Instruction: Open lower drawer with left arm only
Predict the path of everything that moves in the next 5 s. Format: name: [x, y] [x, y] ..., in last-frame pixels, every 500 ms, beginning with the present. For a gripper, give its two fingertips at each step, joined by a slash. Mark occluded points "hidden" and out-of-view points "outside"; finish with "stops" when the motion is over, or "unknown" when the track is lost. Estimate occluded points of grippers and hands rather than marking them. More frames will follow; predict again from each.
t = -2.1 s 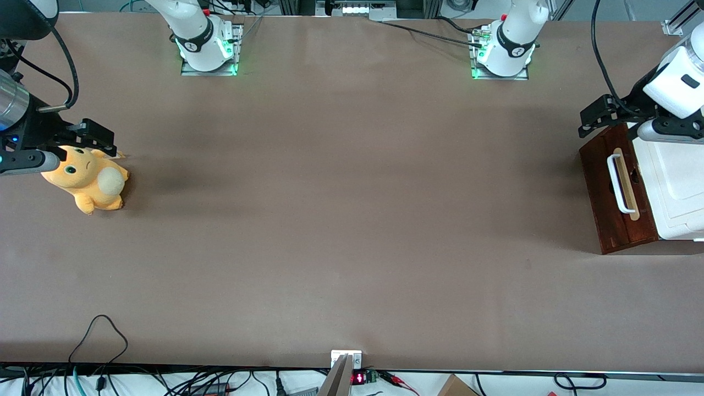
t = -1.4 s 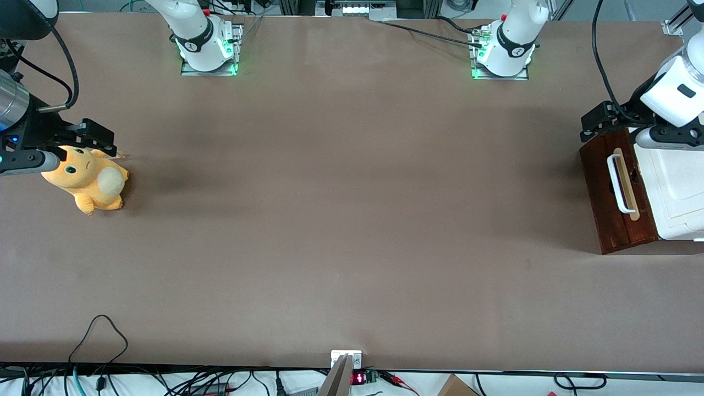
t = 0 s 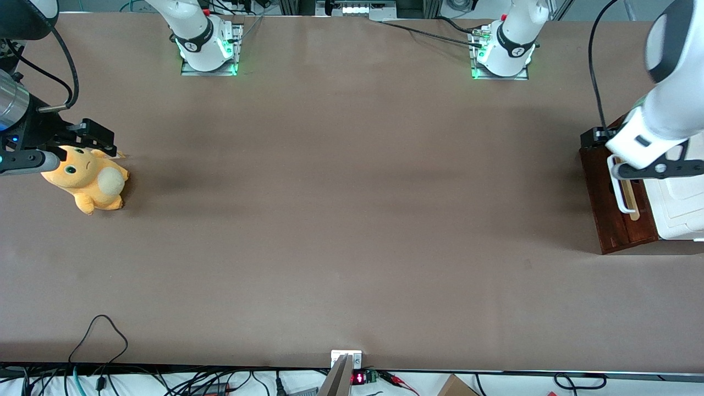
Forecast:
gripper: [590, 146]/[637, 143] [586, 151]/[633, 150] [595, 152]/[638, 152] [582, 158]/[615, 156] [573, 165]/[597, 163] [578, 172]/[601, 171] [584, 177]/[609, 176] [592, 181]/[617, 181] [596, 184]/[621, 184] [602, 184]/[627, 180] [603, 185]/[628, 180]

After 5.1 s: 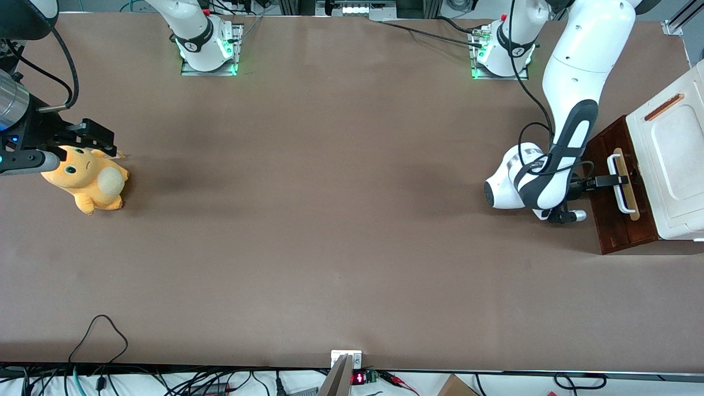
gripper: [603, 185]/[628, 180] [605, 183]/[628, 179] [611, 182]/[630, 178] [614, 181]/[630, 177] [616, 180]/[630, 177] stops

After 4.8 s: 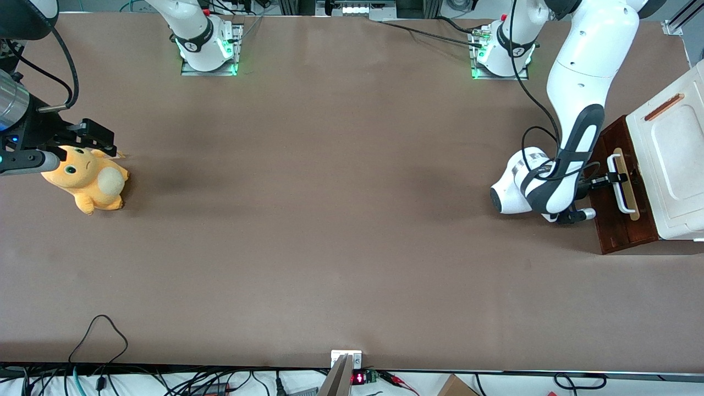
dark wooden drawer with white handle: [639, 183] [639, 183] [639, 183] [639, 183] [639, 183] [638, 183] [633, 183] [625, 183] [618, 183] [614, 183] [612, 183]
gripper: [621, 179]/[627, 177] [620, 179]/[626, 177] [620, 179]/[626, 177] [620, 179]/[626, 177] [621, 179]/[626, 177] [618, 179]/[624, 177] [612, 180]/[618, 178] [603, 180]/[608, 178] [595, 181]/[600, 179] [590, 180]/[595, 178] [586, 179]/[591, 177]

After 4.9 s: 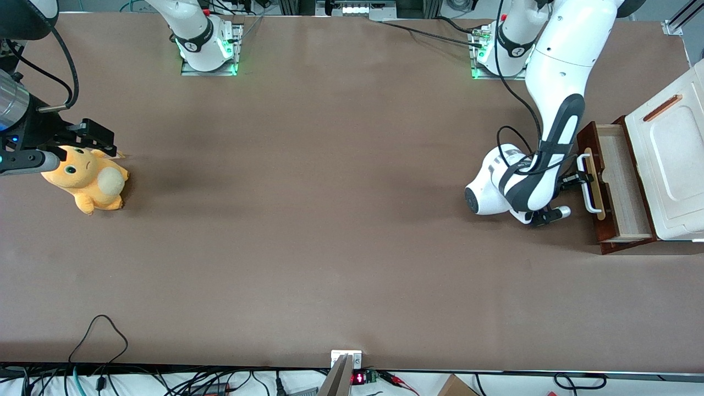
gripper: [587, 179]/[592, 177] [582, 178]/[587, 176] [581, 178]/[586, 176] [580, 178]/[586, 175] [565, 180]/[586, 171] [558, 184]/[586, 175] [559, 177]/[596, 170] [583, 176]/[626, 168] [605, 178]/[646, 168] [592, 170]/[637, 168] [591, 157]/[634, 158]

